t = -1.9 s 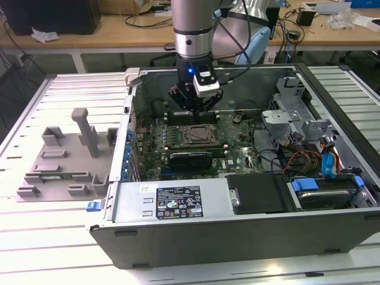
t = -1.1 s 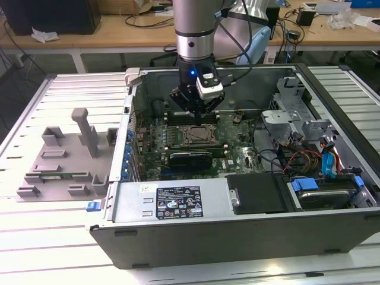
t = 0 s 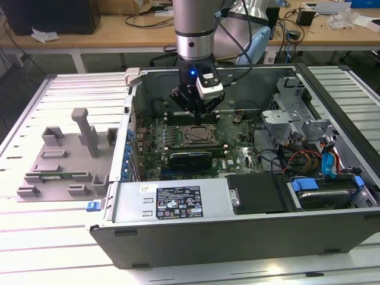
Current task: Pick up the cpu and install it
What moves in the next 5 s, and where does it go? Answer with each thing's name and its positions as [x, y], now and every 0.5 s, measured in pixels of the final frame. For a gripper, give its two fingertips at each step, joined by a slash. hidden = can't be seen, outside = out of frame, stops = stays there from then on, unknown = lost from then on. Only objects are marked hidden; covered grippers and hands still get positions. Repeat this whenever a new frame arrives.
gripper: [199, 125]/[199, 125] [200, 128]/[199, 128] [200, 132]/[200, 132] [201, 136]/[201, 136] [202, 136]/[202, 136] [203, 138]/[203, 138] [203, 138]/[203, 138] [202, 138]/[202, 139] [200, 140]/[199, 140] [197, 141]/[197, 141] [196, 142]/[196, 142]

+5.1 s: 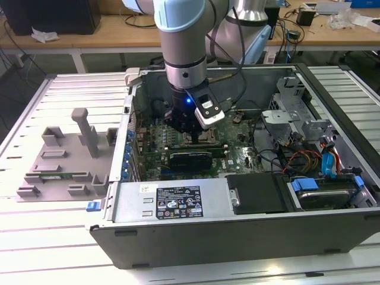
gripper: [196, 142]/[196, 142] [194, 144]/[194, 144] [192, 144]/[192, 144] [189, 145]/[189, 145] [185, 145]/[185, 145] [184, 144]/[184, 144] [184, 144]/[183, 144] [183, 143]/[183, 143] [184, 143]/[184, 143] [188, 143]/[188, 143] [193, 138]/[193, 138]

